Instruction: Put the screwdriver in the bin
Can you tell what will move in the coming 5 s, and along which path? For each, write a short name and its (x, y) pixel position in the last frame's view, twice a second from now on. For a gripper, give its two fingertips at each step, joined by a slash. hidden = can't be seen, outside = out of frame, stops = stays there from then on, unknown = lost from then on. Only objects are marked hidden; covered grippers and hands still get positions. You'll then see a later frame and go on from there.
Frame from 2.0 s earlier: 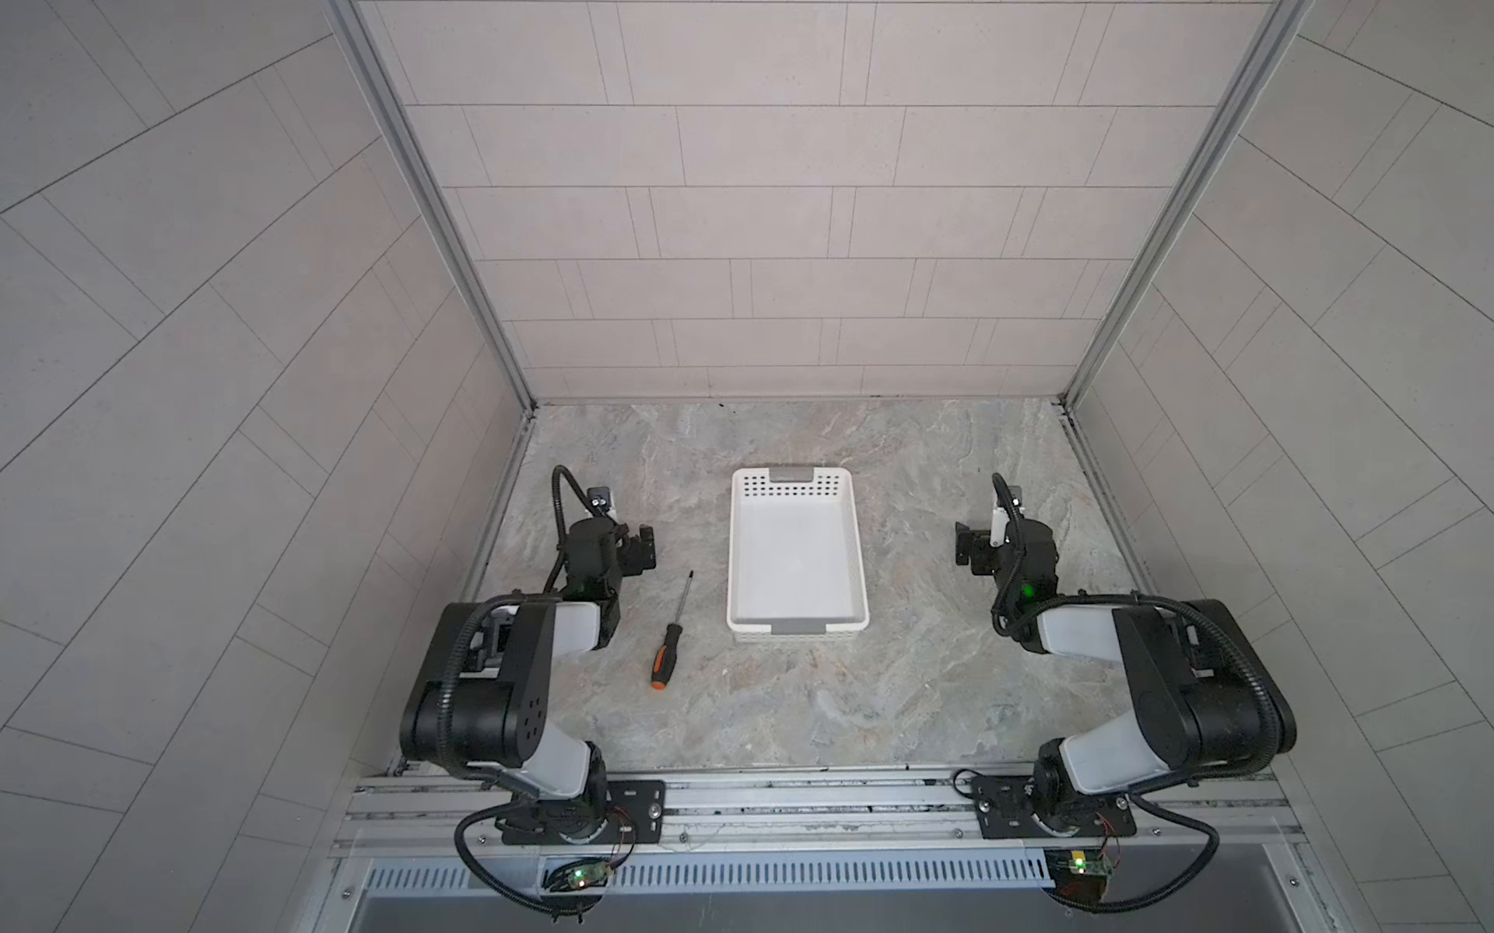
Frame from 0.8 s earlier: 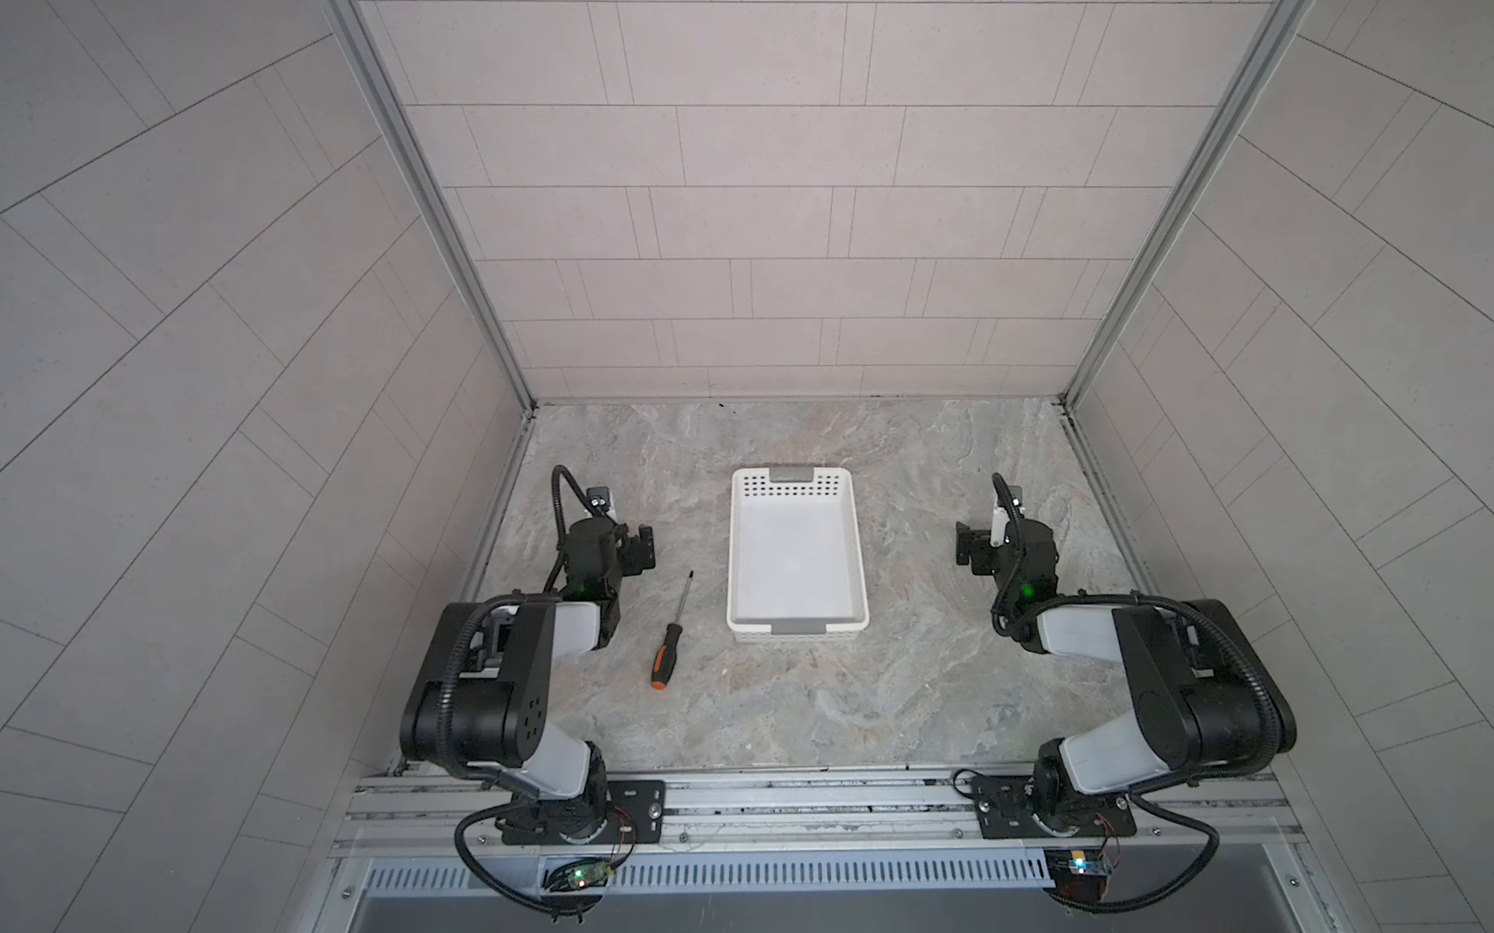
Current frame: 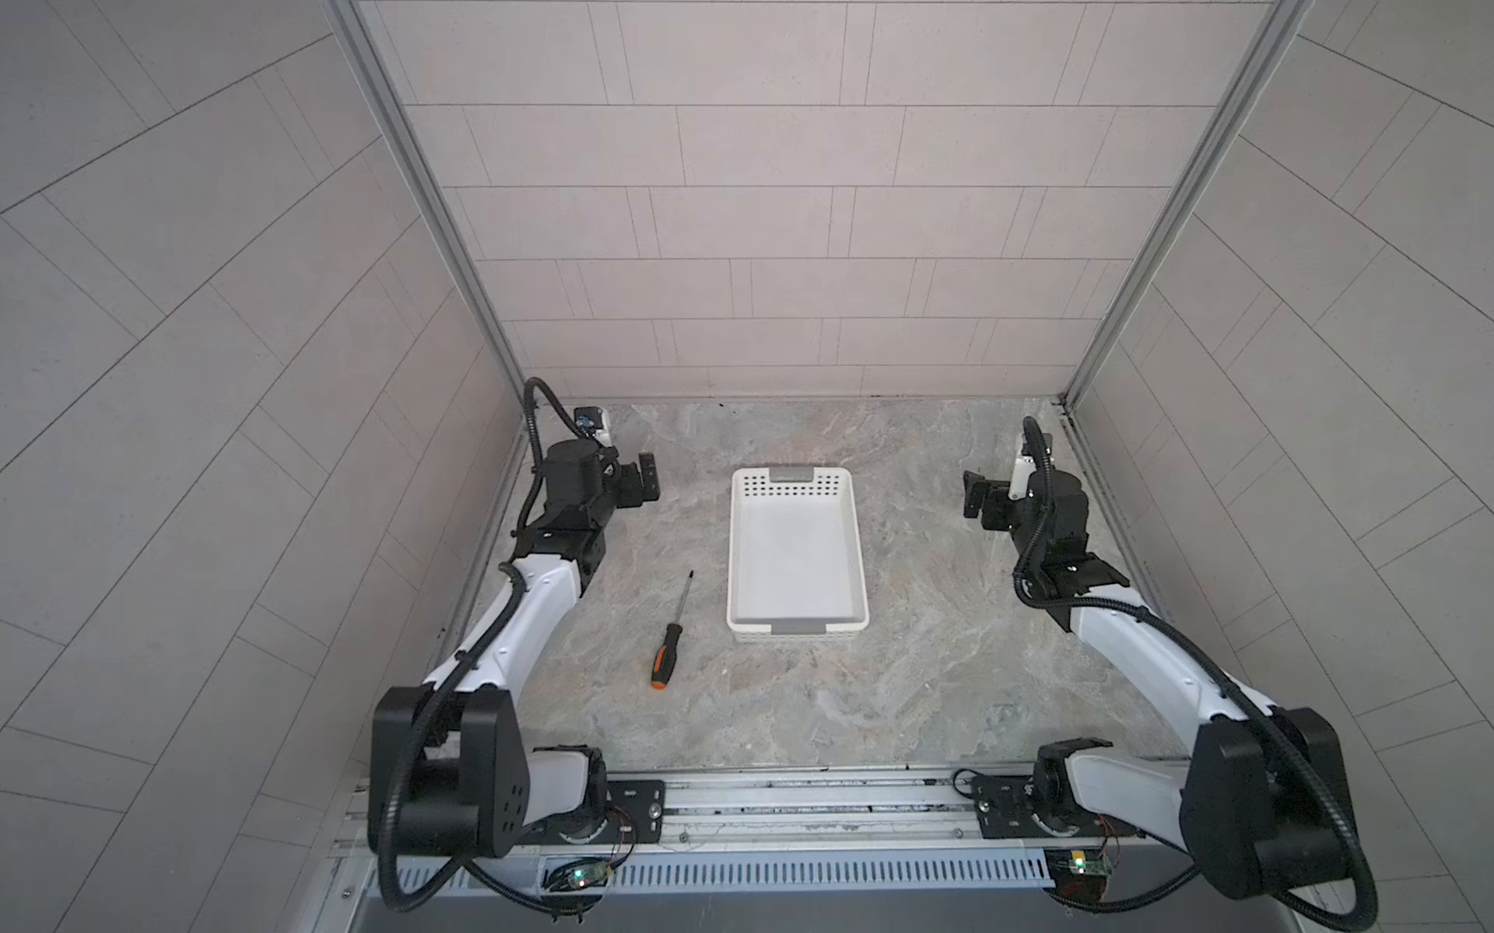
black and orange screwdriver: (672, 637) (672, 637) (672, 637) (672, 637) (672, 637) (672, 637) (673, 628) (674, 616) (699, 569) (780, 538) (810, 533)
left gripper: (563, 462)/(647, 457) (589, 479)/(671, 476) (618, 544)/(693, 545) (634, 605)/(691, 609) (644, 630)/(688, 634) (657, 640)/(685, 644) (661, 634)/(684, 639) (661, 623)/(684, 627) (685, 574)/(708, 581) (766, 543)/(789, 552) (795, 538)/(817, 547)
right gripper: (966, 473)/(1050, 480) (935, 487)/(1017, 489) (914, 506)/(994, 503) (906, 515)/(986, 510) (906, 517)/(985, 512) (906, 518)/(985, 513) (907, 519)/(987, 515) (910, 522)/(989, 517) (911, 523)/(991, 517) (921, 504)/(1003, 502) (945, 511)/(1027, 509)

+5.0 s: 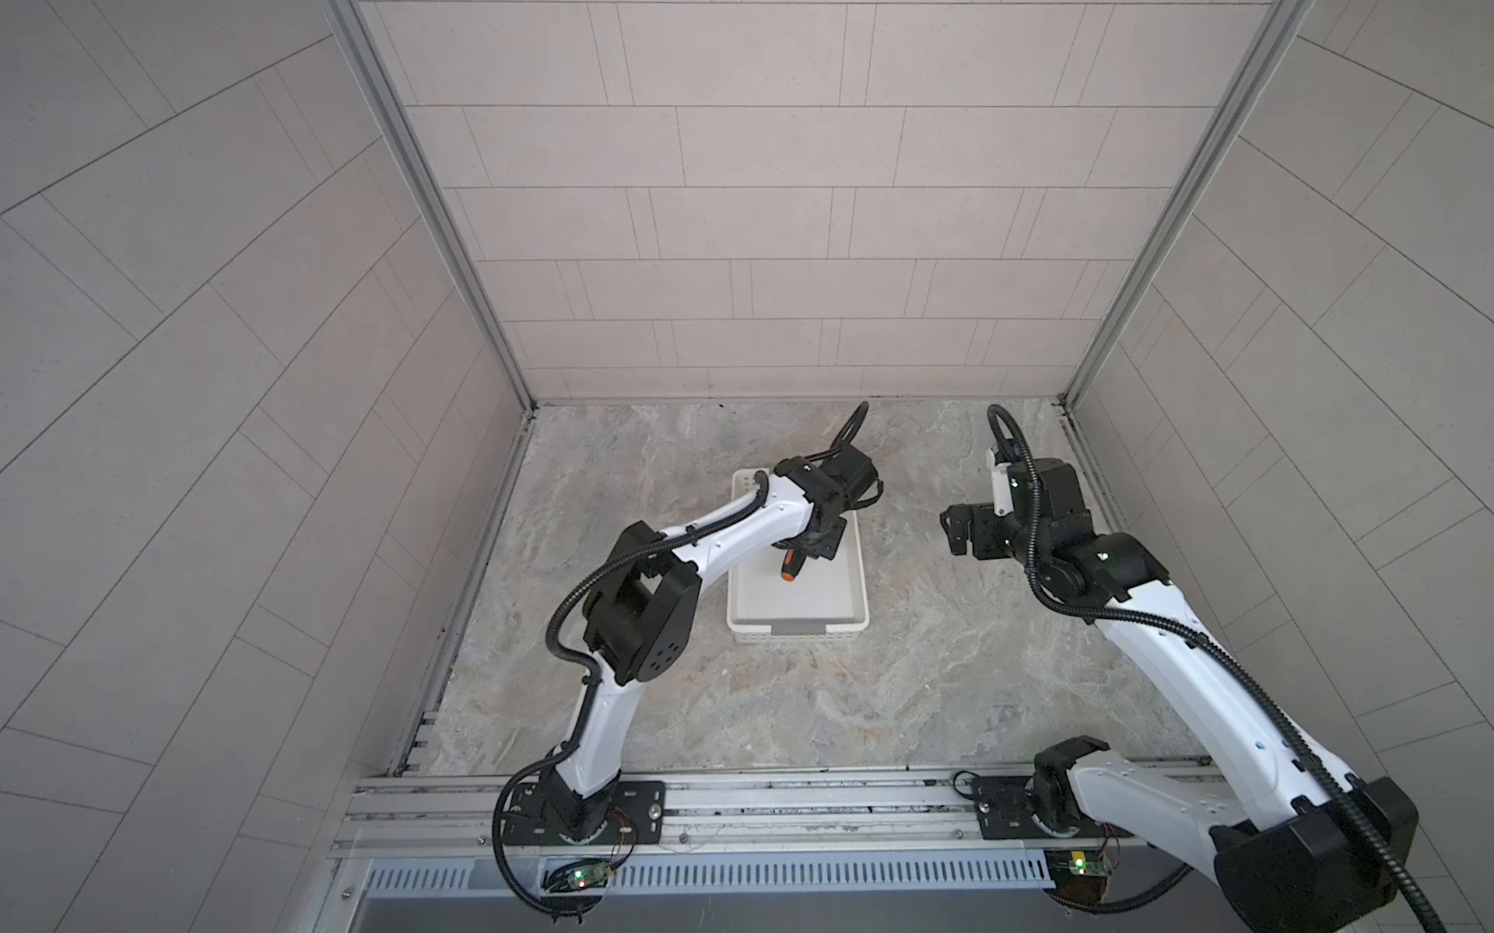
black and orange screwdriver: (810, 532) (804, 547) (803, 550) (790, 561) stops
left gripper: (796, 536)/(817, 546) (788, 552)/(809, 561) (787, 555)/(812, 564) (774, 551)/(825, 571) (749, 500)/(805, 515) (649, 517)/(722, 514) (558, 536)/(647, 517) stops
right gripper: (945, 511)/(1027, 508) (942, 513)/(1023, 510) (939, 513)/(1020, 511) (938, 513)/(1020, 511) (956, 509)/(1038, 509) (969, 518)/(1048, 523) (980, 528)/(1057, 537) (975, 532)/(1052, 543) (954, 534)/(1032, 540) stops

